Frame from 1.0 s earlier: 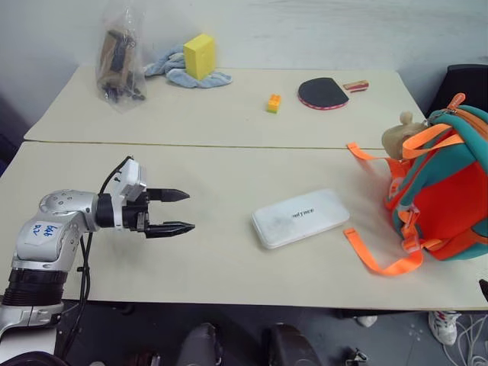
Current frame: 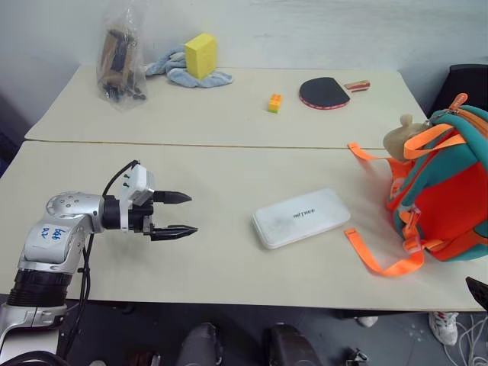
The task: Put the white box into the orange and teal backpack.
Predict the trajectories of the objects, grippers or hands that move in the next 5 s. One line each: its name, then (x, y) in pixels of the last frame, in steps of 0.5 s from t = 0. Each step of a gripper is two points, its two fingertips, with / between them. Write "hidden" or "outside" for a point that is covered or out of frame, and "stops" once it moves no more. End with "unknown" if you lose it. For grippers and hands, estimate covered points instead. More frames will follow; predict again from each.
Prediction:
white box: (300, 218) (300, 218) (300, 218) (298, 217) (290, 218) (288, 219) (288, 219) (288, 217) (277, 195) (265, 171) (252, 149)
beige plush keychain: (403, 139) (400, 137) (400, 137) (398, 138) (398, 138) (398, 138) (410, 145) (411, 146) (409, 143) (408, 140) (406, 136)
left gripper: (192, 199)/(198, 230) (211, 219)/(211, 244) (240, 227)/(240, 231) (251, 223)/(251, 226) (233, 209)/(234, 214) (231, 207)/(229, 209) (269, 212)/(264, 217) (276, 213)/(272, 218) (267, 194)/(263, 199) (256, 173)/(253, 179) (245, 154)/(242, 159)
right gripper: (466, 277)/(486, 262) (400, 269)/(419, 253) (364, 212)/(368, 210) (344, 207)/(347, 206) (338, 226)/(340, 224) (334, 225)/(336, 222) (334, 222)/(336, 220) (334, 223)/(336, 220) (353, 209)/(360, 204) (373, 194)/(386, 187) (392, 179)/(411, 170)

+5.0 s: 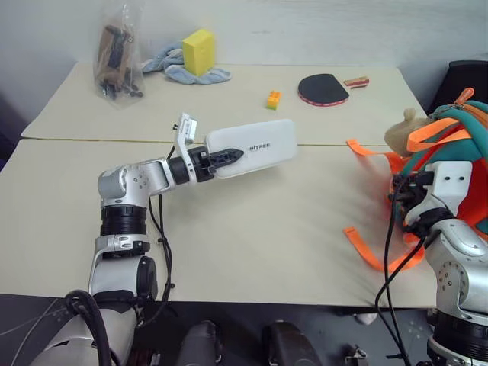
white box: (251, 149) (236, 128) (255, 100) (294, 148) (326, 165) hidden hidden hidden hidden hidden hidden
orange and teal backpack: (447, 181) (402, 185) (377, 198) (395, 204) (393, 200) (378, 193) (382, 194) (382, 193) (375, 194) (375, 193) (377, 189)
beige plush keychain: (406, 135) (322, 156) (322, 191) (339, 198) (329, 191) (298, 165) (301, 150) (303, 148) (285, 144) (260, 181) (255, 202)
left gripper: (244, 153)/(242, 158) (227, 136)/(225, 142) (226, 117)/(223, 124) (261, 157)/(261, 149) (302, 170)/(304, 158) (325, 182)/(330, 164) (281, 155)/(286, 118) (305, 163)/(306, 124) (291, 154)/(293, 131) (262, 187)/(266, 172) (259, 210)/(261, 189)
right gripper: (392, 178)/(412, 169) (323, 205)/(343, 191) (362, 242)/(374, 226) (380, 246)/(389, 231) (366, 240)/(376, 226) (343, 237)/(356, 224) (343, 236)/(356, 224) (344, 236)/(357, 223) (350, 235)/(363, 223) (356, 232)/(369, 221) (373, 226)/(391, 214)

